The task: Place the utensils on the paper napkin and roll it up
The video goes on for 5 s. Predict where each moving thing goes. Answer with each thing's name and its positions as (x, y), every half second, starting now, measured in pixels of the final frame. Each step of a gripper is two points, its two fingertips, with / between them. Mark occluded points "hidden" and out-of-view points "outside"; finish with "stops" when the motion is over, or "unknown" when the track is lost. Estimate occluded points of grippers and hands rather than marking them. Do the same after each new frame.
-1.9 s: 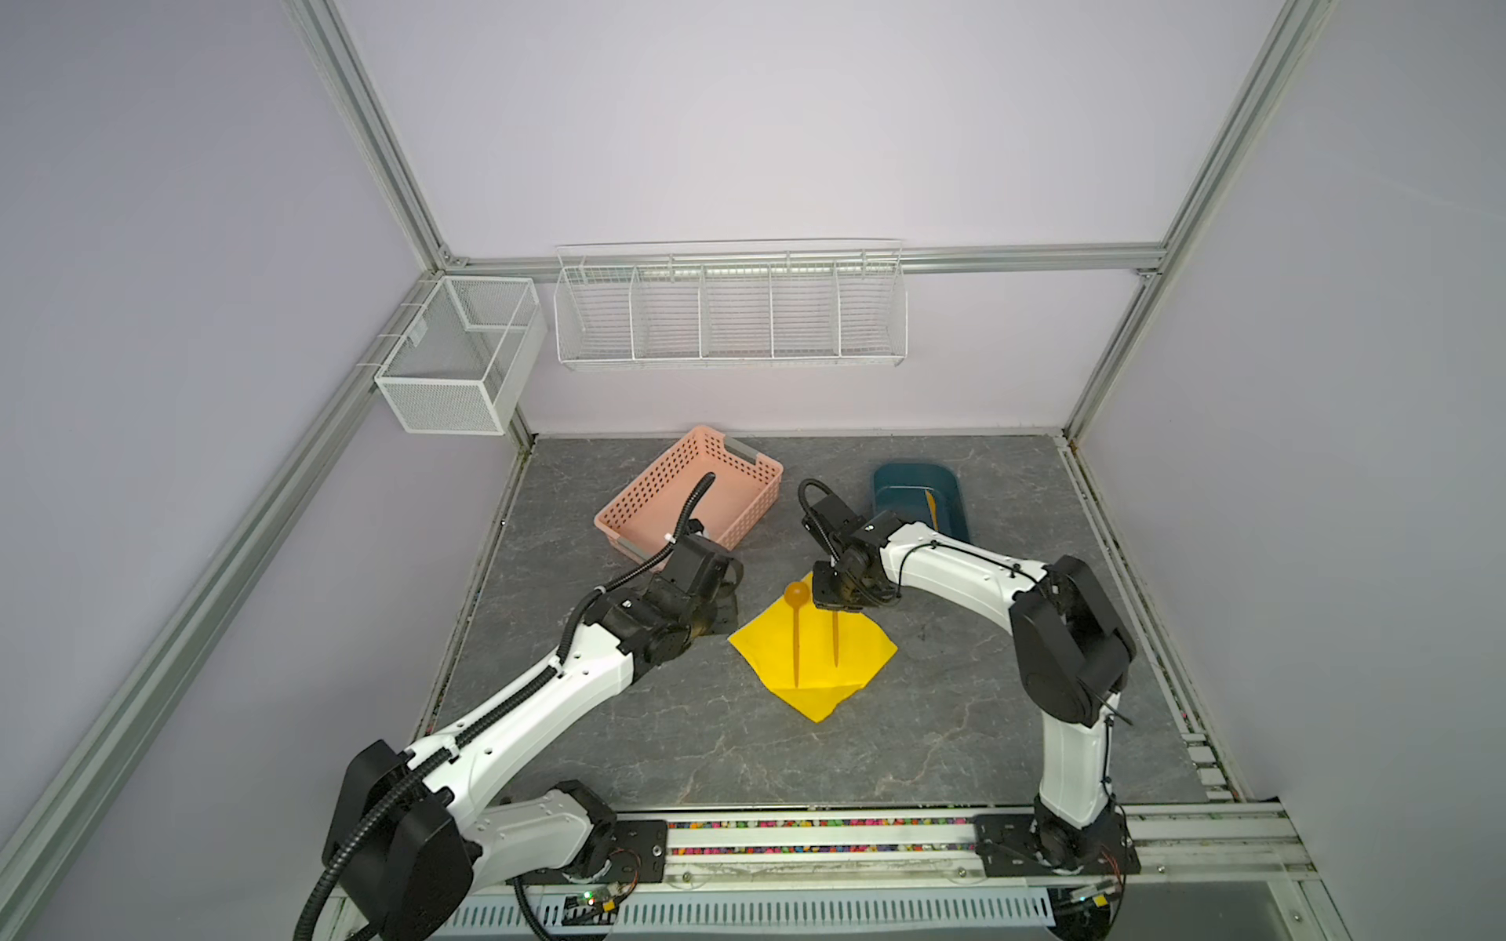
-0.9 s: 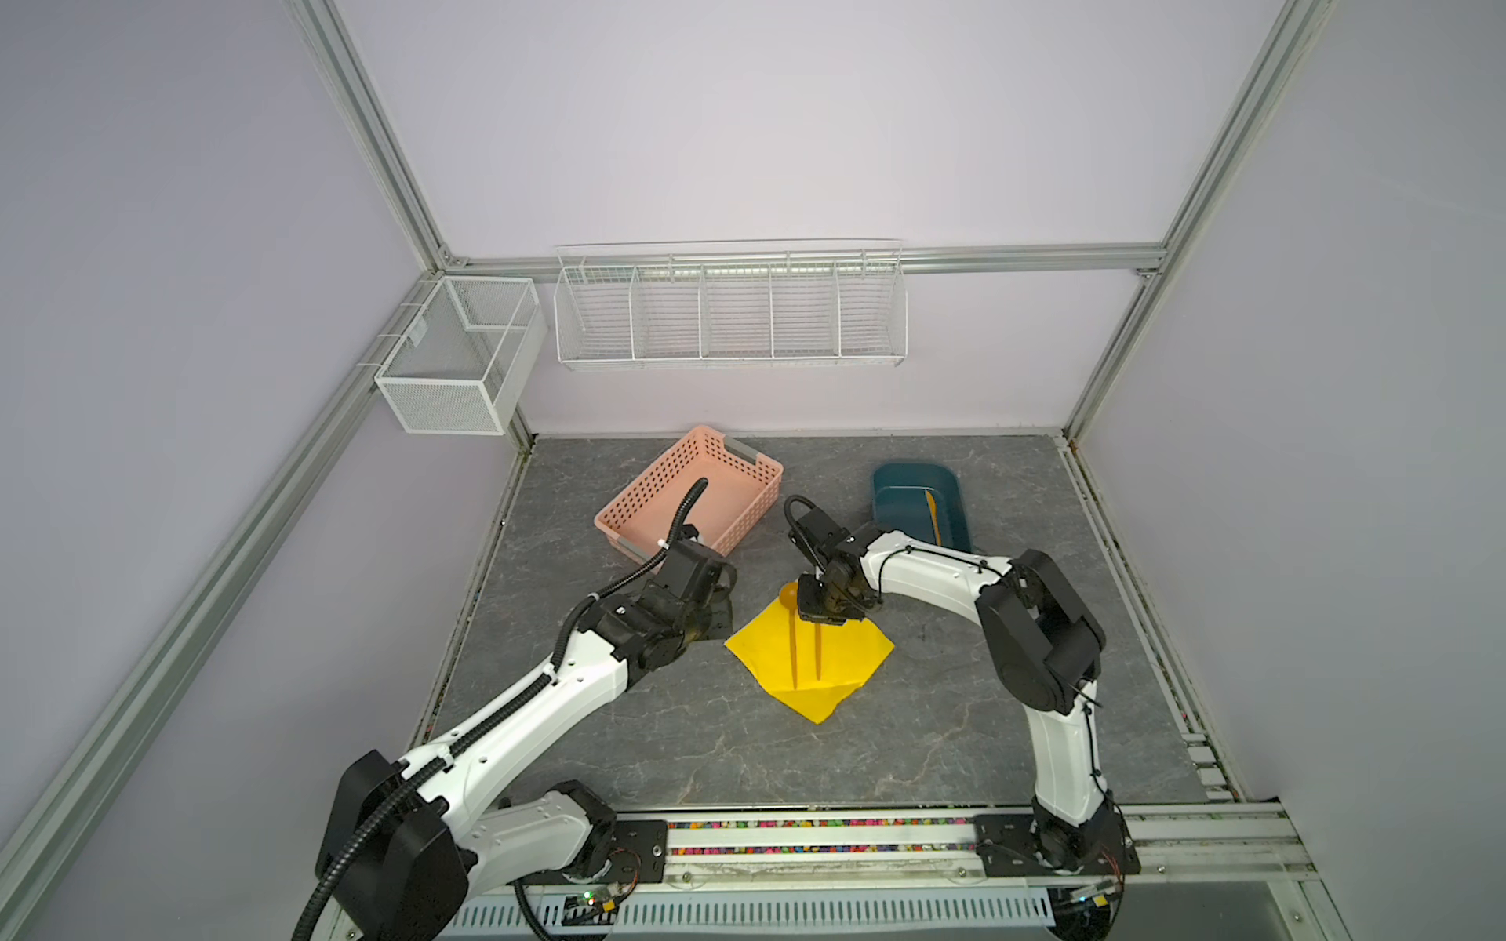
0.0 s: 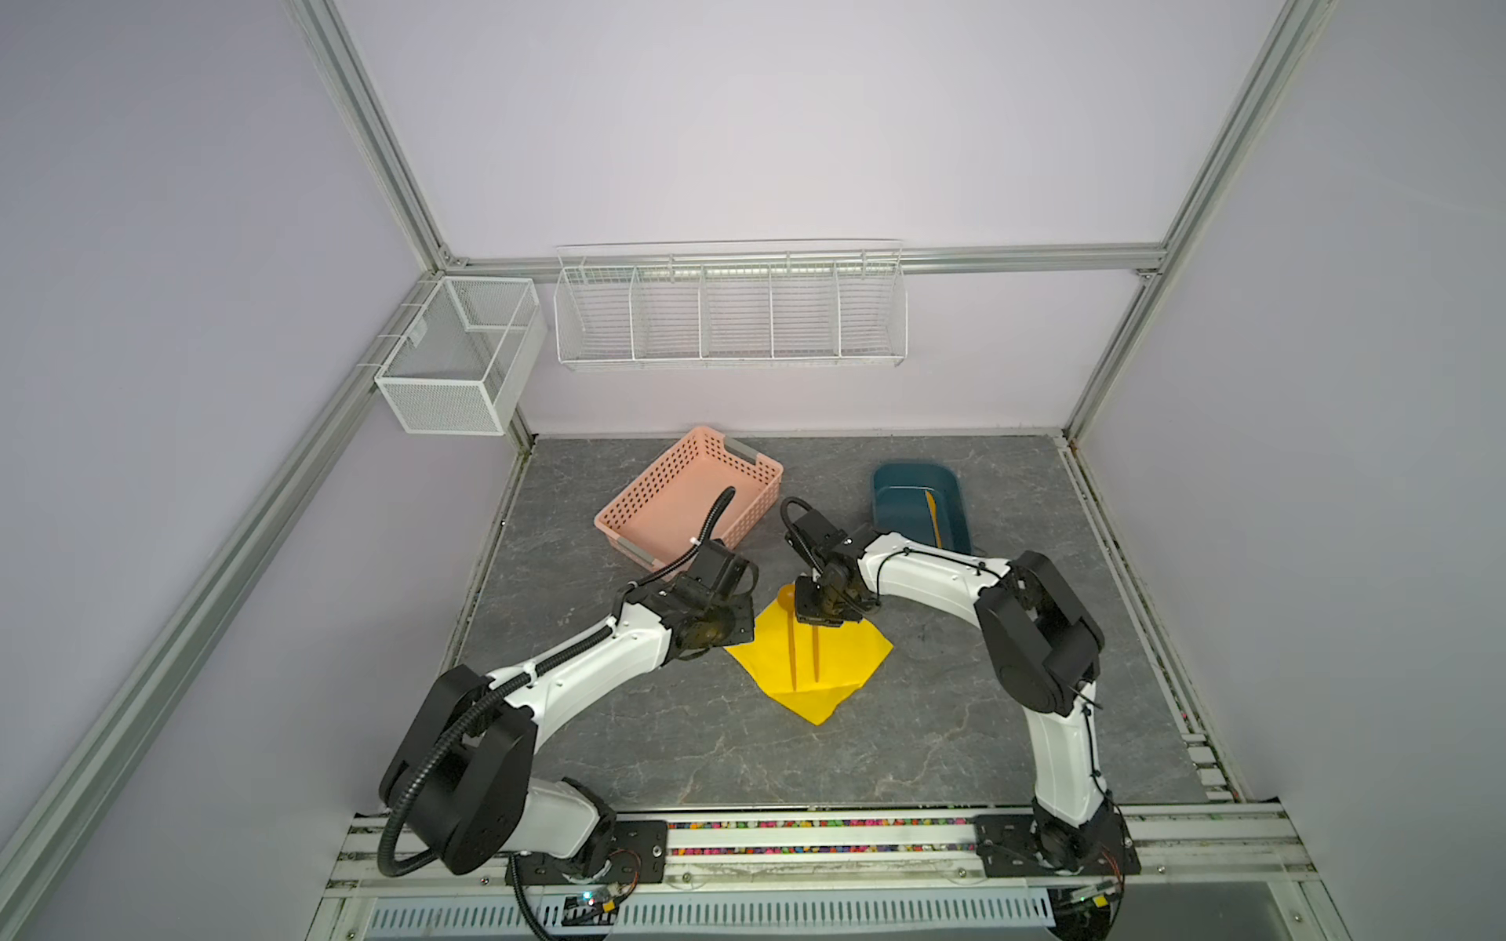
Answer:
right gripper: (809, 621)/(821, 621) (807, 623)/(819, 623) (807, 623)/(818, 623) (805, 623)/(817, 623) (802, 626)/(814, 626) (802, 626)/(817, 626) (803, 625)/(821, 626) (805, 624)/(825, 626) (816, 597)/(835, 603) (838, 575)/(855, 582) (858, 566)/(875, 573)

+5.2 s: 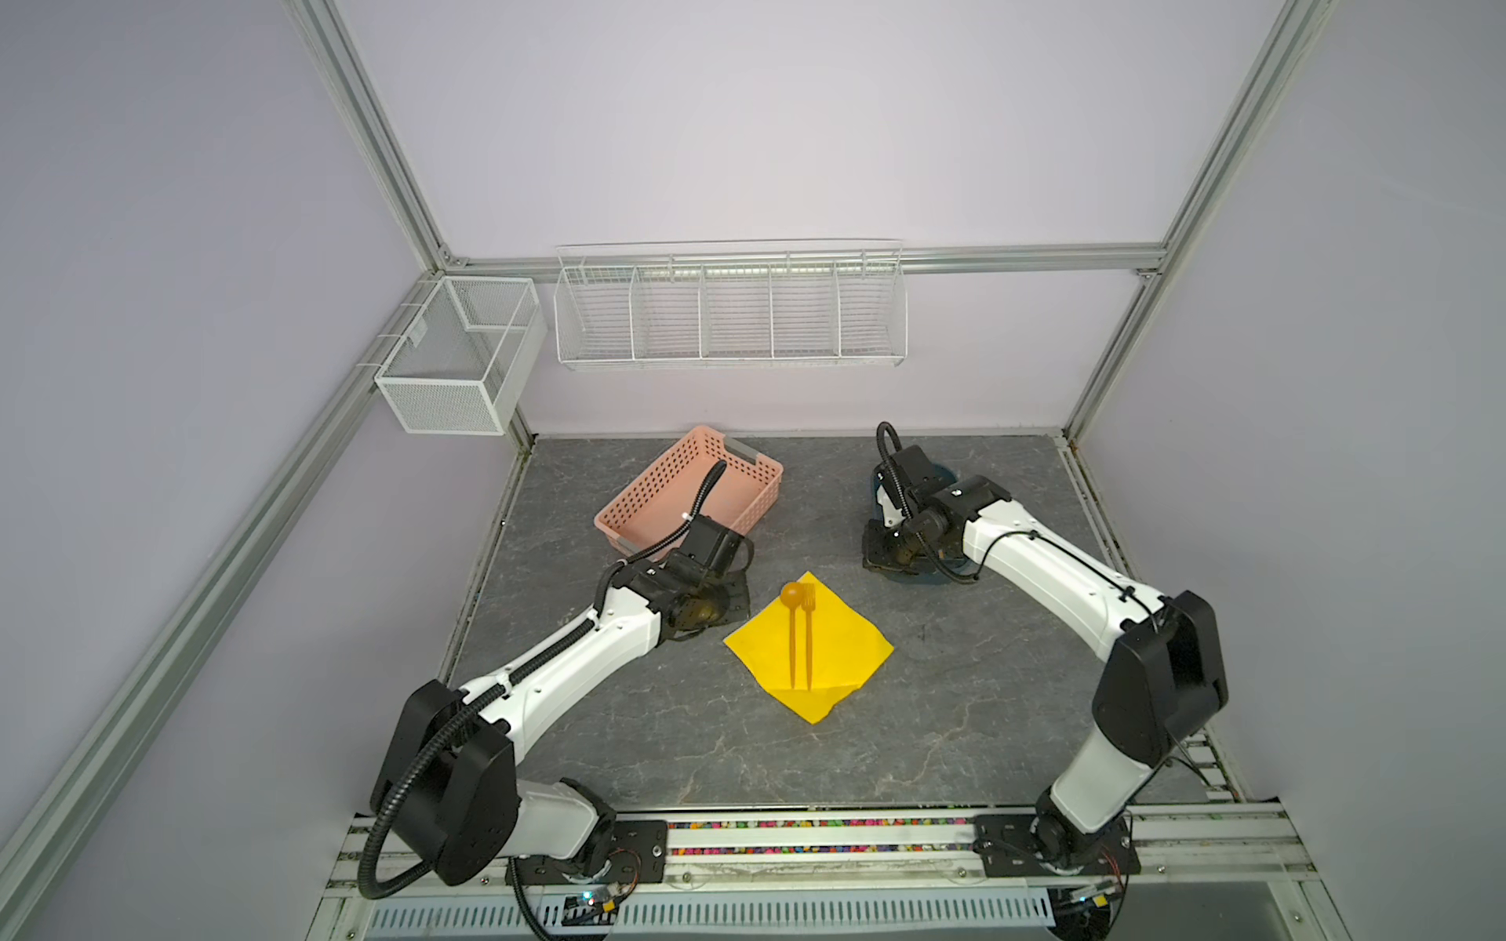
orange plastic knife: hidden hidden (937, 527) (937, 527) (937, 527) (937, 527) (937, 527) (937, 528) (938, 517) (926, 490) (896, 466)
left gripper: (746, 607)/(739, 621) (747, 600)/(740, 614) (751, 595)/(744, 609) (754, 590)/(747, 604) (755, 588)/(748, 602) (755, 588)/(748, 602) (755, 588)/(748, 602) (755, 583)/(749, 598) (757, 564)/(754, 583) (782, 516)/(776, 541) (807, 483)/(800, 503)
right gripper: (866, 562)/(882, 569) (898, 545)/(917, 552) (925, 527)/(944, 532) (931, 517)/(950, 520) (928, 515)/(947, 518) (925, 517)/(943, 518) (927, 520)/(941, 520) (930, 519)/(941, 519) (933, 503)/(943, 505) (925, 481)/(929, 489) (894, 464)/(897, 474)

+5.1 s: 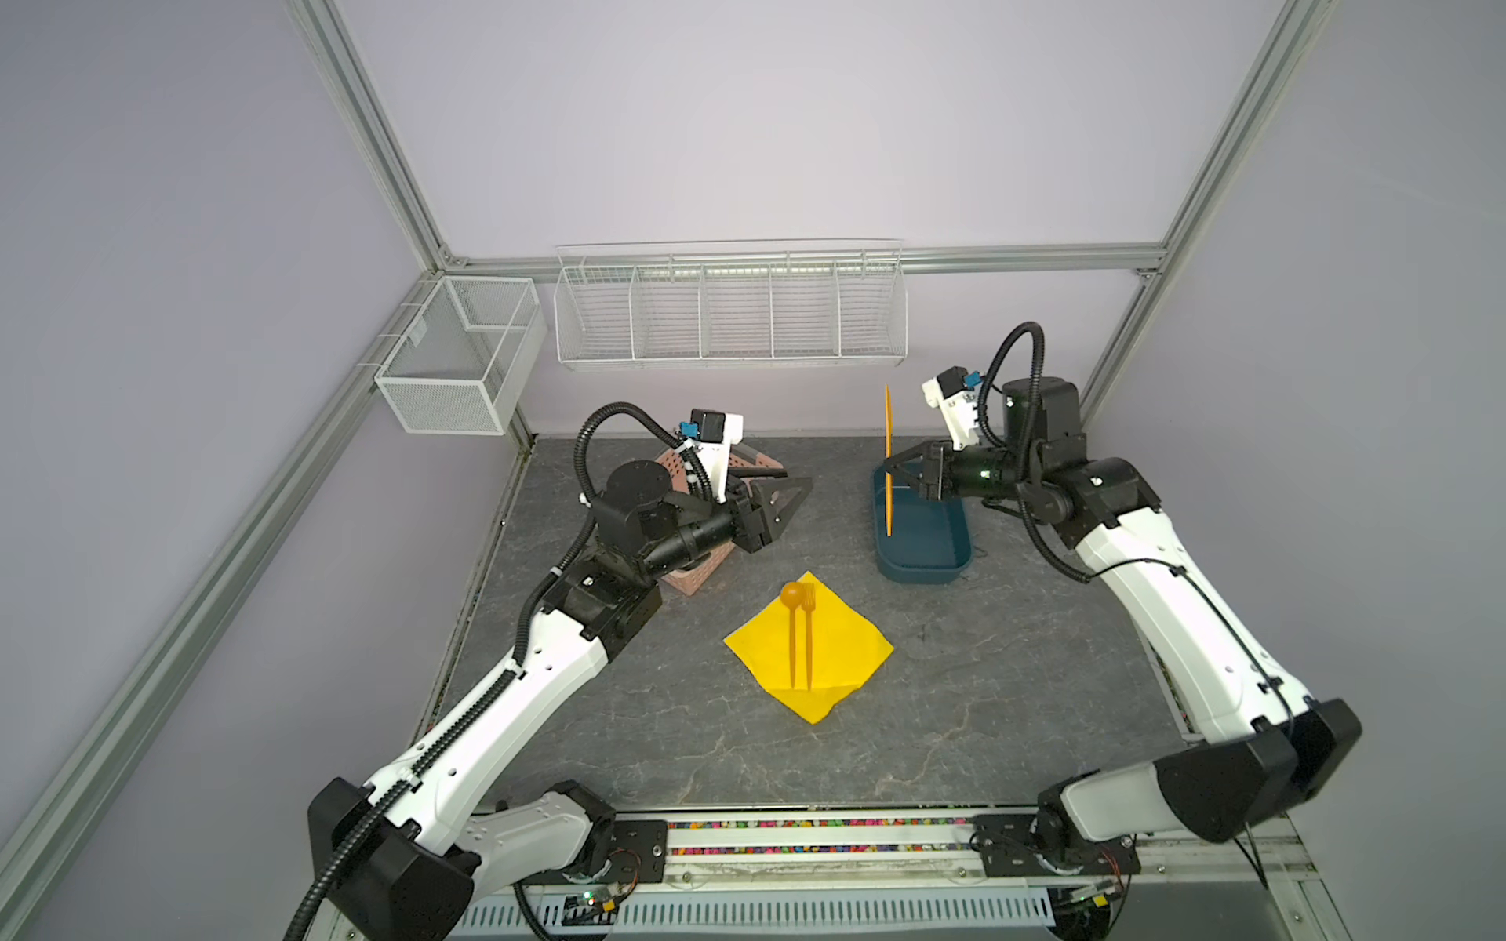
orange plastic knife: (889, 461) (878, 454) (865, 461) (856, 468) (856, 470) (859, 478) (845, 471) (831, 492) (815, 531) (831, 586) (832, 616)
left gripper: (812, 478)/(805, 496) (833, 475)/(826, 496) (851, 486)/(842, 505) (856, 494)/(847, 513) (856, 496)/(850, 513) (859, 501)/(852, 515) (849, 496)/(843, 507) (837, 518)/(831, 528) (824, 559)/(815, 568) (840, 593)/(827, 597) (840, 620)/(828, 623)
right gripper: (887, 461)/(889, 470) (875, 459)/(878, 468) (865, 468)/(867, 477) (856, 475)/(859, 485) (854, 478)/(856, 487) (861, 475)/(864, 496) (881, 477)/(882, 493) (913, 480)/(915, 494) (952, 484)/(956, 498) stops

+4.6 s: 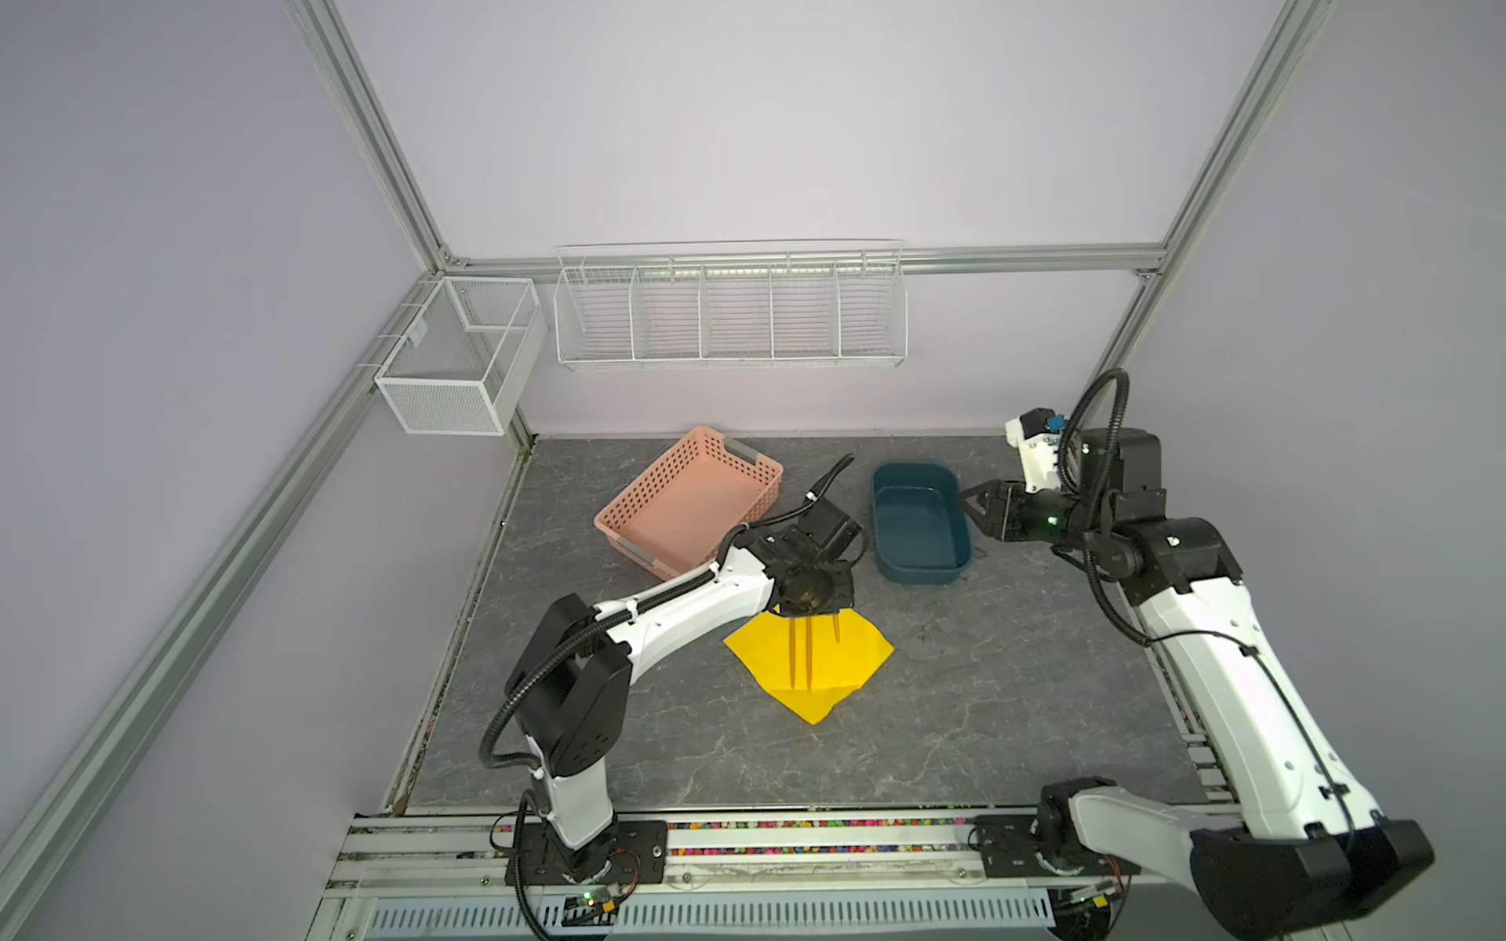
orange plastic knife: (835, 598) (831, 621) (827, 633) stops
left gripper: (845, 600)/(831, 602) (839, 625)/(827, 628) (834, 640)/(822, 640) stops

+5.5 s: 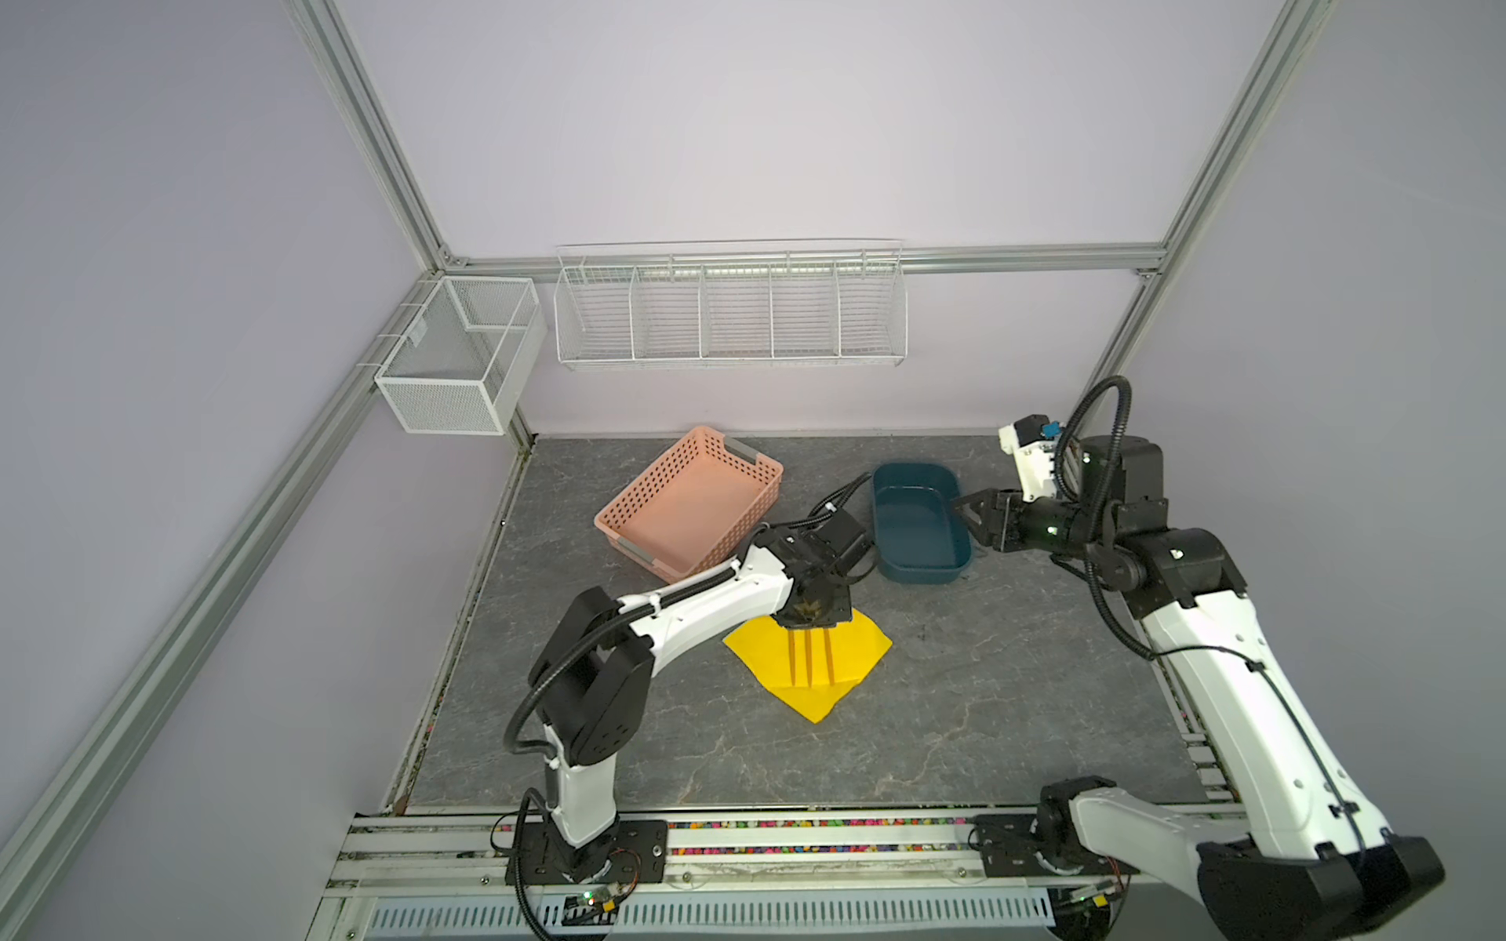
left gripper: (838, 623)/(812, 626) (813, 633)/(793, 639) (789, 643)/(775, 651) (779, 647)/(767, 656) (779, 647)/(767, 656) (779, 647)/(767, 656) (779, 647)/(767, 656) (779, 647)/(767, 656) (774, 647)/(762, 656) (769, 647)/(757, 656) (755, 637)/(742, 648)
right gripper: (953, 499)/(958, 513) (895, 547)/(910, 562) (837, 595)/(862, 611) (809, 619)/(835, 635) (807, 617)/(831, 634) (805, 616)/(828, 633) (802, 609)/(826, 626) (802, 607)/(826, 623) (808, 617)/(832, 630) (814, 627)/(838, 637) (816, 668)/(833, 679)

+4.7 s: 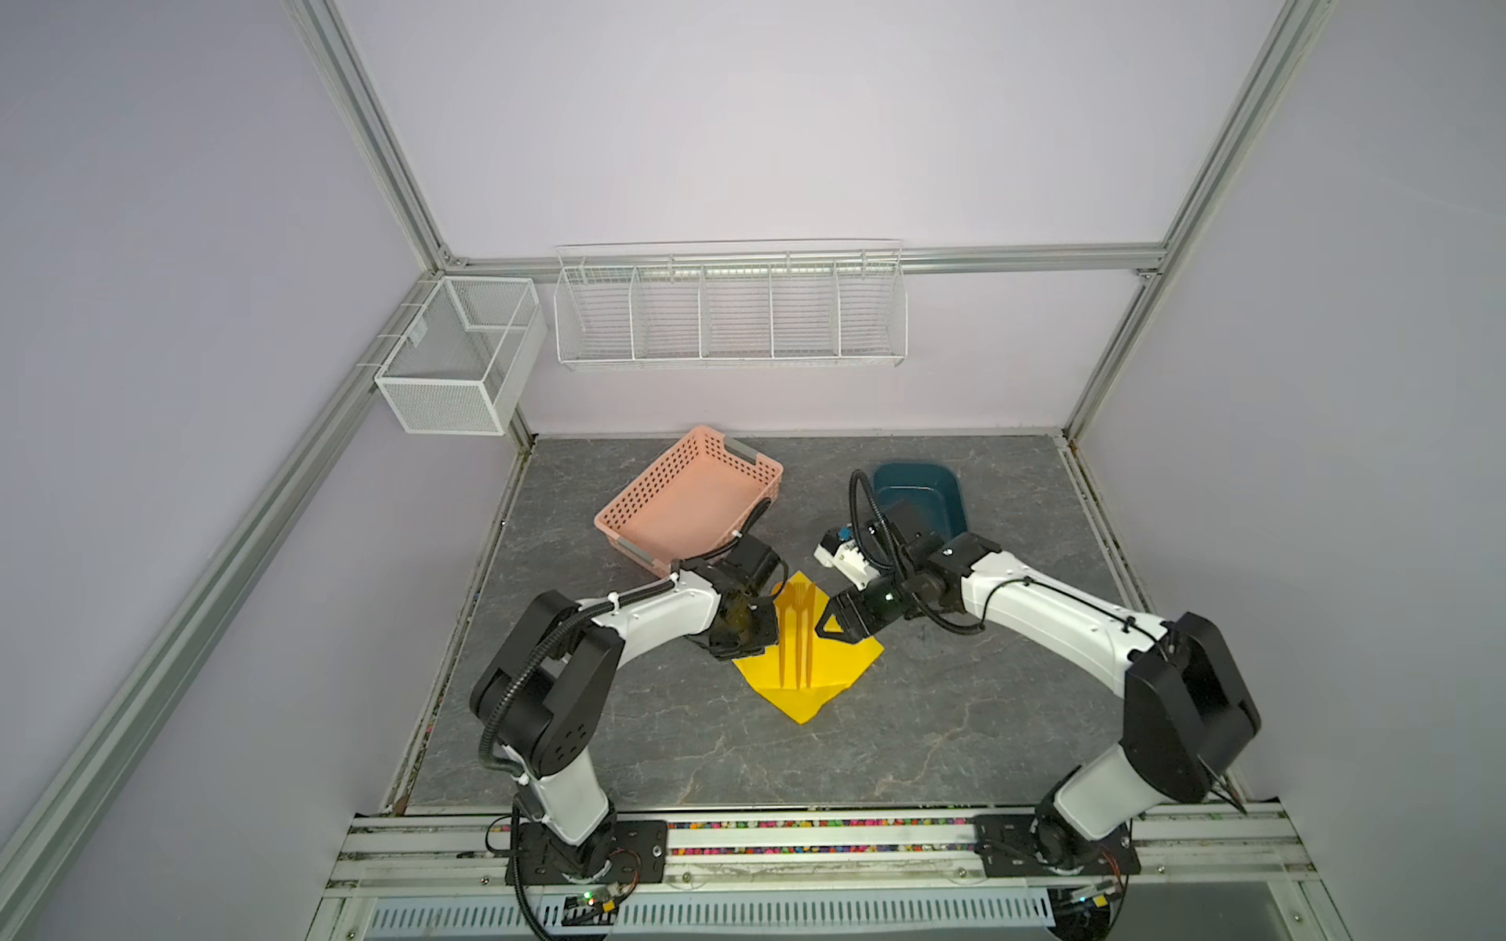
left gripper: (767, 647)/(755, 656) (747, 631)/(733, 642) (731, 633)/(718, 645) (726, 665)/(715, 679) (745, 679)/(733, 692) (770, 673)/(758, 685) stops
right gripper: (817, 630)/(840, 640) (815, 694)/(828, 705) (809, 718)/(816, 730) (798, 687)/(805, 699) (799, 673)/(806, 685) (800, 666)/(807, 678) (794, 668)/(803, 679) (783, 673)/(795, 681) (779, 678)/(793, 684) (785, 683)/(799, 688) (809, 667)/(823, 675)

